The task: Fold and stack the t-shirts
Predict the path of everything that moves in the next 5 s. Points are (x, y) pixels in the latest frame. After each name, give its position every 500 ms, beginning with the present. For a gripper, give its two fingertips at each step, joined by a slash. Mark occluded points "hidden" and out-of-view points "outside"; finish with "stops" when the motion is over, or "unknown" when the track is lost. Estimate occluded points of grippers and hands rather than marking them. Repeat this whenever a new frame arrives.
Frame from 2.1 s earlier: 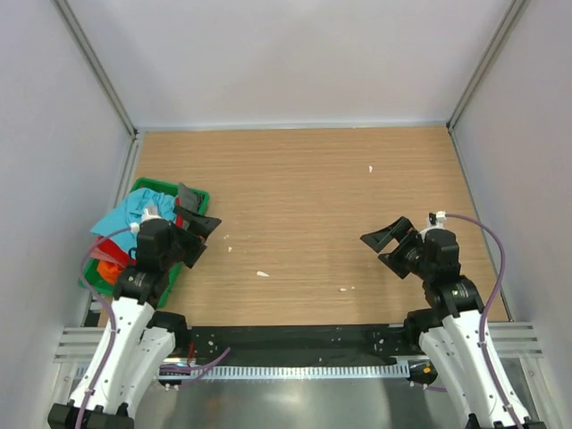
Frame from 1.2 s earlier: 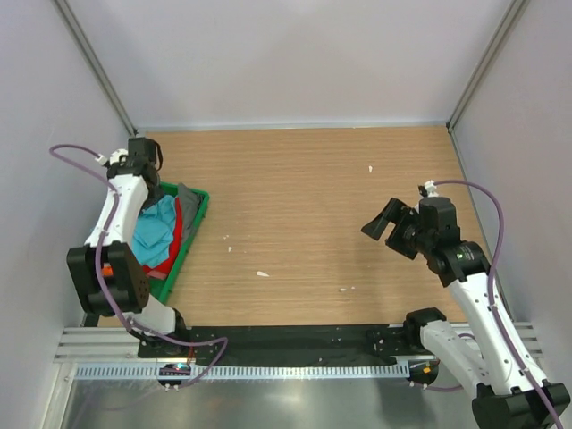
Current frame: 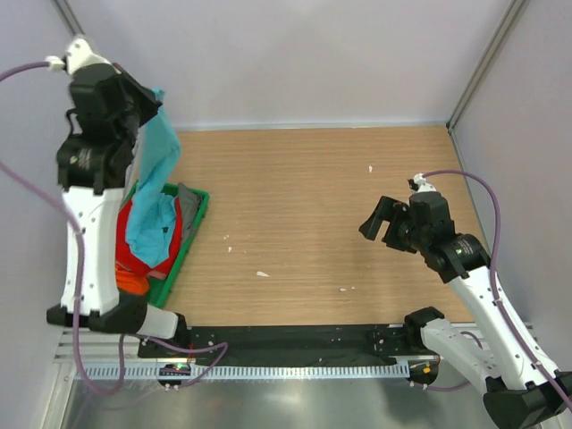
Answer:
turquoise t-shirt: (153, 192) (191, 210) (191, 210) (191, 210) (190, 201) (211, 192) (274, 214) (297, 247) (268, 255) (261, 254) (278, 260)
robot's left gripper: (150, 91)/(150, 91) (285, 137)/(288, 137) (195, 174)/(224, 166) (167, 188)/(188, 182) (181, 176)/(181, 176) (179, 54)/(179, 54) (280, 84)/(280, 84) (230, 130)/(230, 130) (206, 152)/(206, 152) (204, 159)/(204, 159) (170, 193)/(170, 193)
robot's right gripper: (361, 227)/(387, 235) (361, 226)/(386, 236) (359, 228)/(384, 240) (359, 222)/(385, 234) (359, 222)/(386, 234) (356, 221)/(383, 232) (357, 218)/(384, 231) (342, 237)/(361, 243) (317, 280)/(334, 283) (323, 310)/(323, 310) (361, 236)/(361, 236)

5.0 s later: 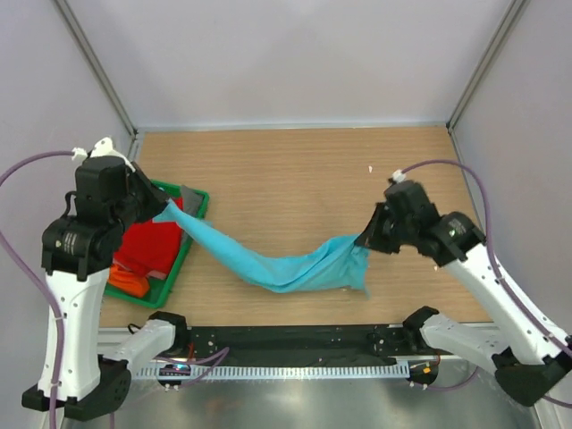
turquoise t-shirt: (277, 260) (300, 267) (300, 267) (300, 267) (298, 266) (299, 259) (304, 248) stops
robot's left gripper: (169, 192)/(169, 192) (189, 201)/(210, 194) (241, 273)/(258, 274) (224, 252)/(238, 251) (212, 252)/(226, 251) (207, 242)/(221, 240) (211, 256)/(225, 253) (217, 252)/(229, 250) stops
robot's right gripper: (356, 242)/(356, 242) (373, 213)/(393, 220) (373, 285)/(385, 291) (372, 285)/(381, 291) (380, 288)/(380, 288) (378, 180)/(379, 181) (363, 199)/(373, 206) (360, 240)/(365, 242) (359, 239)/(366, 243) (360, 239)/(363, 241) (358, 235)/(362, 237)

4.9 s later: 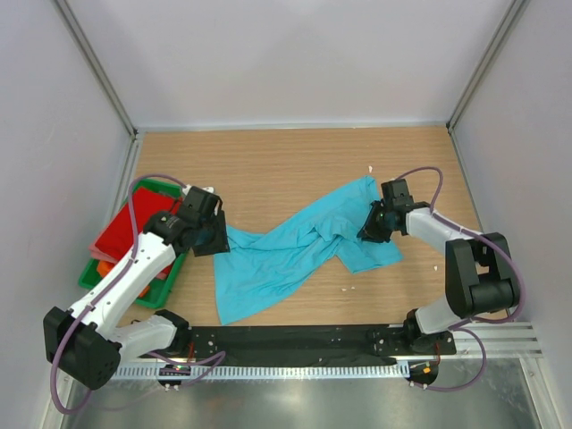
turquoise t-shirt: (304, 248) (304, 248) (307, 249) (313, 251) (316, 252) (316, 252) (316, 252) (316, 251) (316, 209) (353, 159) (351, 165)
robot's left gripper: (217, 251)/(229, 248) (216, 251)/(229, 248) (214, 250)/(228, 248) (209, 252)/(218, 249) (211, 249)/(222, 245) (215, 248)/(224, 243) (218, 246)/(222, 244) (220, 239)/(220, 239) (196, 151)/(196, 151) (177, 100)/(177, 100) (134, 109)/(134, 109)
robot's right gripper: (358, 235)/(362, 237) (359, 241)/(363, 243) (369, 237)/(369, 237) (411, 233)/(411, 233) (408, 235)/(408, 235) (406, 235)/(406, 235) (406, 235)/(406, 235) (407, 228)/(407, 228) (453, 134)/(453, 134) (501, 52)/(501, 52) outside

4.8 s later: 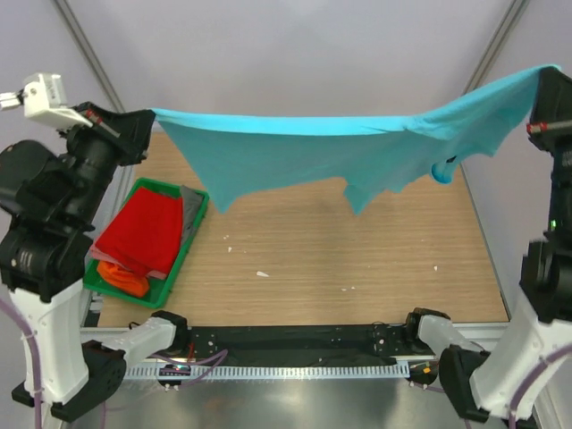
turquoise t-shirt: (347, 145) (359, 209) (332, 222) (335, 216) (335, 217) (334, 224) (333, 229) stops
robot's left gripper: (151, 108)/(151, 108) (140, 98)/(140, 98) (232, 137)/(232, 137) (236, 149)/(236, 149) (238, 146)/(238, 146) (233, 161)/(233, 161) (231, 174)/(231, 174) (230, 179)/(230, 179) (221, 189)/(232, 184) (237, 175)/(241, 173) (244, 179)/(248, 177)
robot's right gripper: (554, 65)/(554, 65) outside (444, 117)/(444, 117) (413, 137)/(413, 137) (416, 147)/(416, 147) (418, 175)/(418, 175) (421, 201)/(421, 201) (420, 207)/(420, 207) (410, 205)/(422, 219) (413, 189)/(418, 194) (414, 181)/(422, 188)

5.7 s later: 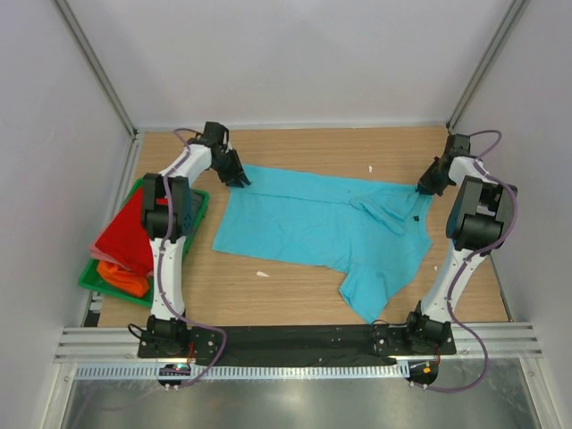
robot's left gripper: (245, 186)/(249, 183) (246, 186)/(252, 182) (245, 183)/(253, 180) (260, 197)/(267, 195) (261, 197)/(267, 195) (261, 197)/(267, 195) (260, 204)/(267, 202) stops
robot's right gripper: (418, 190)/(419, 191) (426, 179)/(432, 183) (401, 207)/(412, 212) (399, 222)/(407, 228) (400, 222)/(407, 228) (402, 216)/(402, 216) (404, 177)/(404, 177) (393, 174)/(394, 175) (377, 202)/(380, 206) stops

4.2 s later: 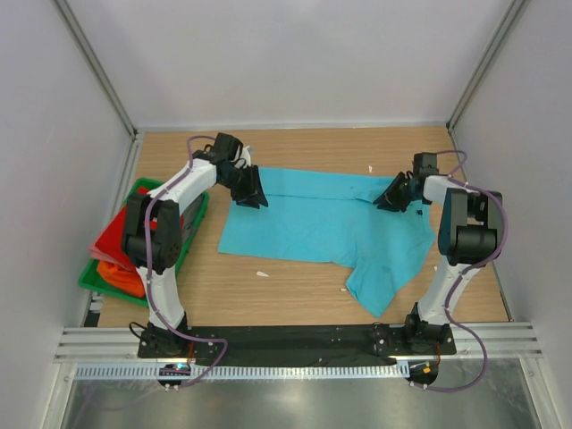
robot's left gripper: (261, 206)/(267, 204) (261, 207)/(267, 204) (262, 207)/(268, 204) (262, 207)/(268, 205) (262, 207)/(268, 204) (262, 207)/(269, 204) (263, 207)/(269, 205) (264, 213)/(270, 210) (272, 222)/(279, 219) (335, 194)/(339, 191) (357, 194)/(360, 191)
robot's right gripper: (375, 203)/(378, 206) (373, 199)/(377, 203) (374, 196)/(377, 200) (371, 197)/(374, 200) (370, 195)/(372, 197) (369, 194)/(371, 197) (368, 194)/(368, 194) (369, 188)/(369, 188) (362, 201)/(371, 214) (397, 180)/(408, 188) (392, 182)/(401, 189)

